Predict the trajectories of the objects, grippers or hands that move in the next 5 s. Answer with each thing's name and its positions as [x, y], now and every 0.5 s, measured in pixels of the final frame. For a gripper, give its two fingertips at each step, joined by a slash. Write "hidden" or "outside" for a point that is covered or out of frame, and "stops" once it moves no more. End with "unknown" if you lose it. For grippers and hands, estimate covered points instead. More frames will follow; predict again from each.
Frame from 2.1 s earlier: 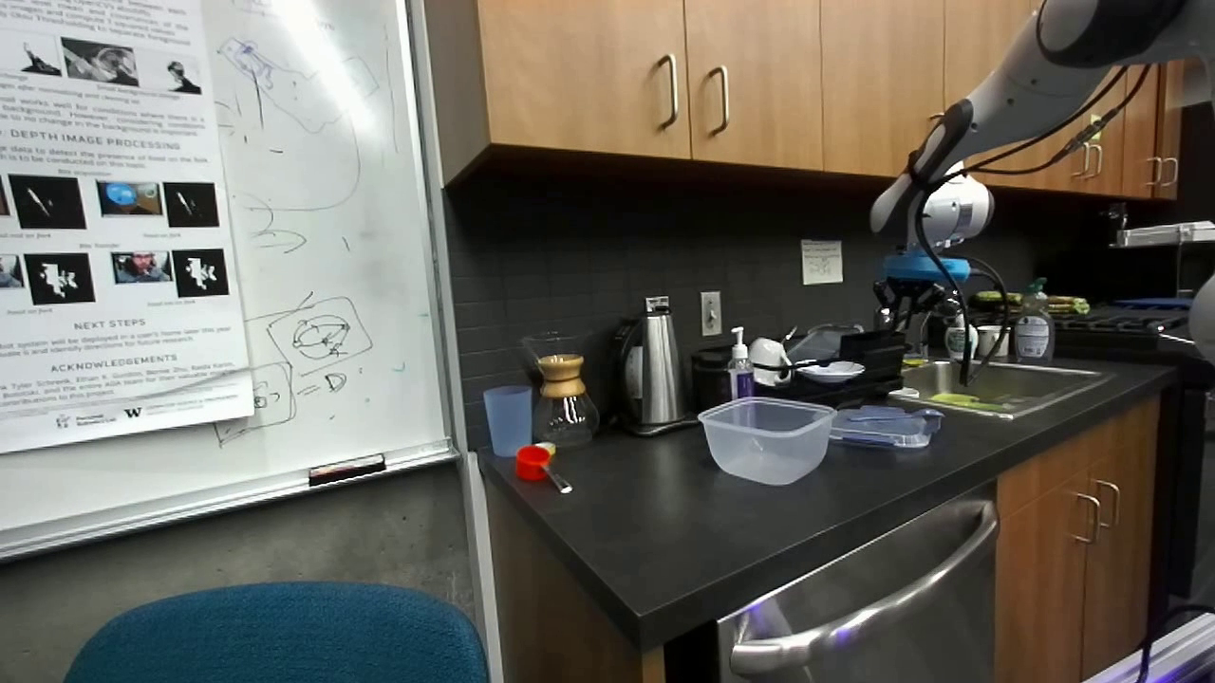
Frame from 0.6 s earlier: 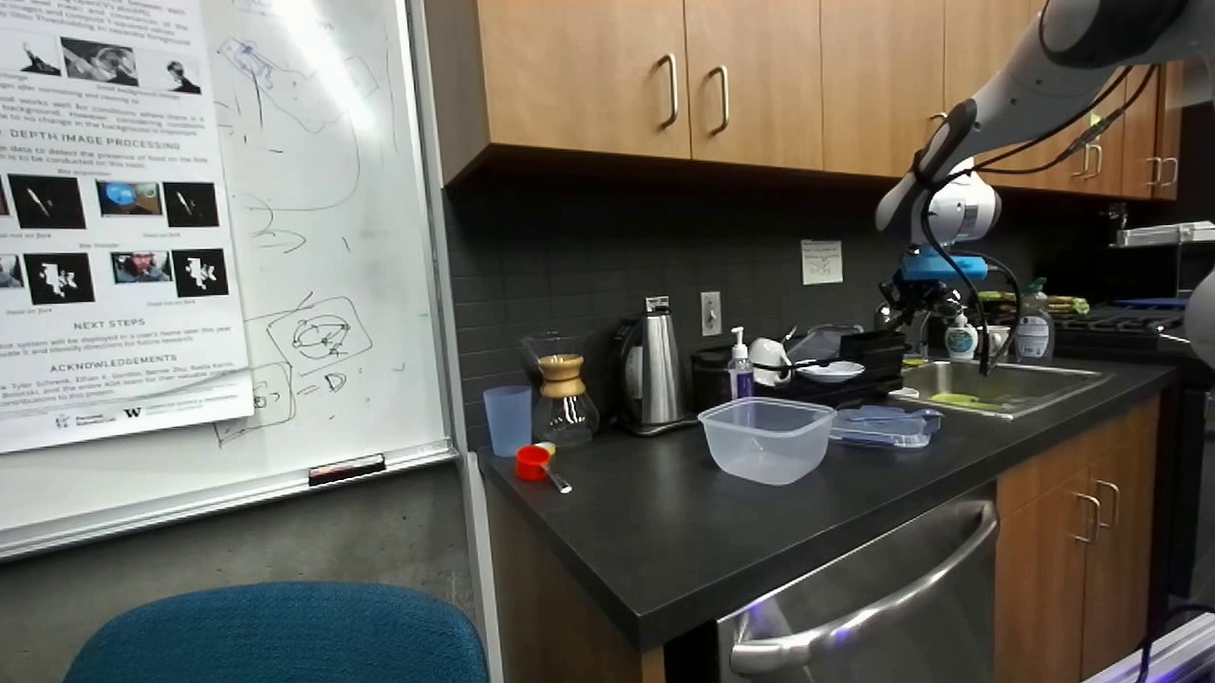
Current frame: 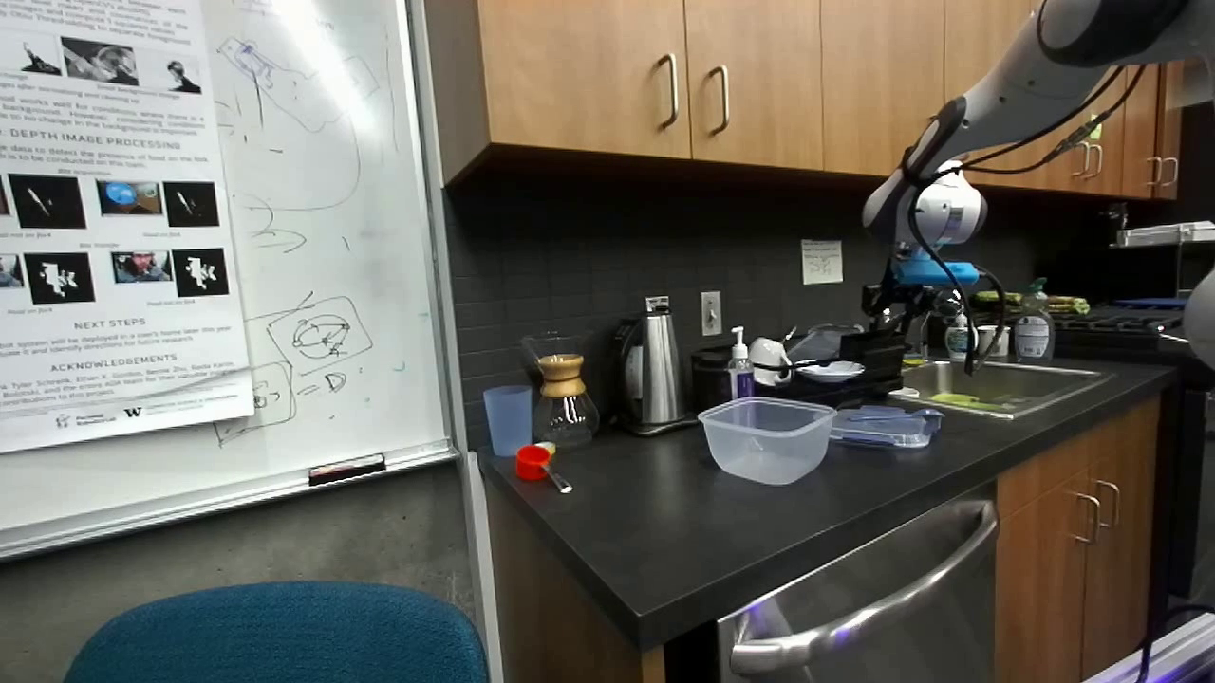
dark long-handled utensil: [887, 334] [887, 334] [887, 334] [887, 334] [887, 334] [887, 334] [887, 334] [887, 334] [887, 329] [887, 316] [890, 300]
gripper: [900, 330]/[872, 330] [892, 336]/[883, 336] [908, 331]/[885, 332] [922, 327]/[883, 327] [917, 325]/[879, 326] [904, 325]/[880, 326] [894, 327]/[886, 328] [891, 323]/[886, 323] [888, 312]/[886, 312] [889, 292]/[888, 292] [892, 272]/[891, 272]

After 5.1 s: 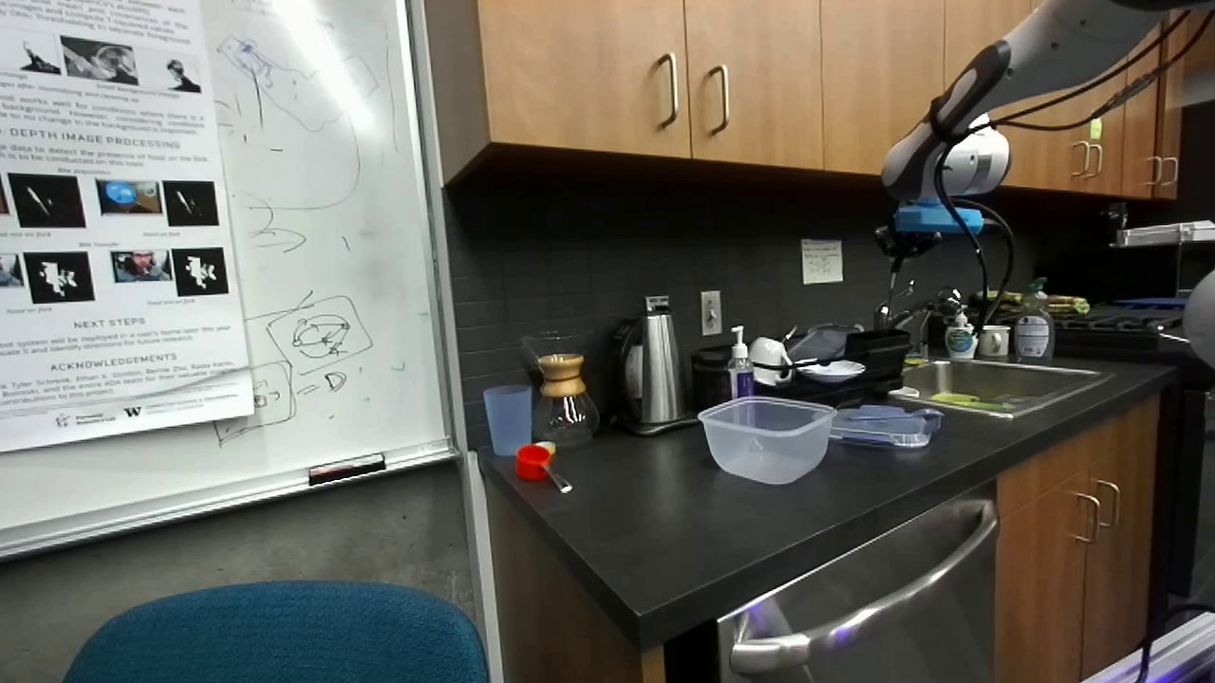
dark long-handled utensil: [890, 298] [894, 295] [898, 291] [901, 289] [884, 296] [868, 302] [851, 310] [830, 321] [811, 325] [801, 333] [799, 349]
gripper: [894, 269]/[892, 269] [907, 252]/[906, 252] [910, 251]/[909, 251] [898, 256]/[897, 256] [886, 256]/[884, 256] [866, 251]/[864, 251] [841, 272]/[840, 273] [814, 287]/[812, 288] [792, 280]/[791, 281] [781, 289]/[780, 290] [772, 304]/[771, 305]

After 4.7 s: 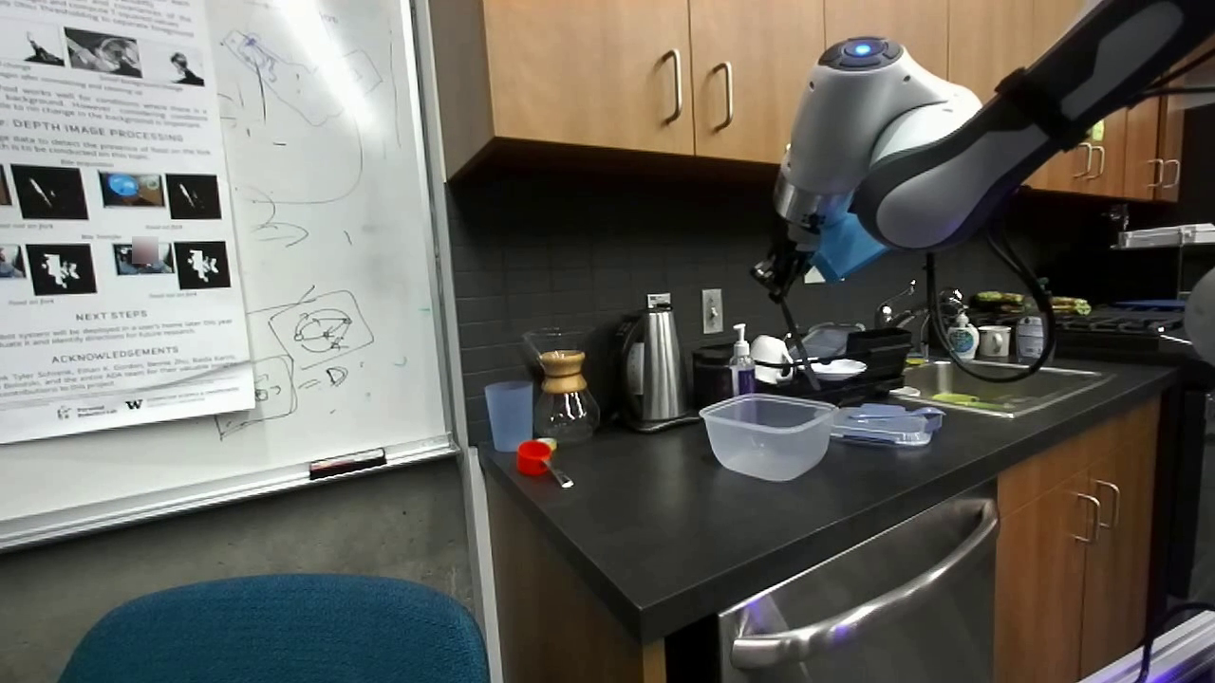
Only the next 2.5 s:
dark long-handled utensil: [797, 340] [800, 358] [803, 377] [805, 389] stops
gripper: [777, 297]/[776, 297] [771, 309]/[769, 310] [783, 308]/[763, 321] [806, 286]/[766, 308] [890, 236]/[840, 246] [963, 267]/[908, 268]

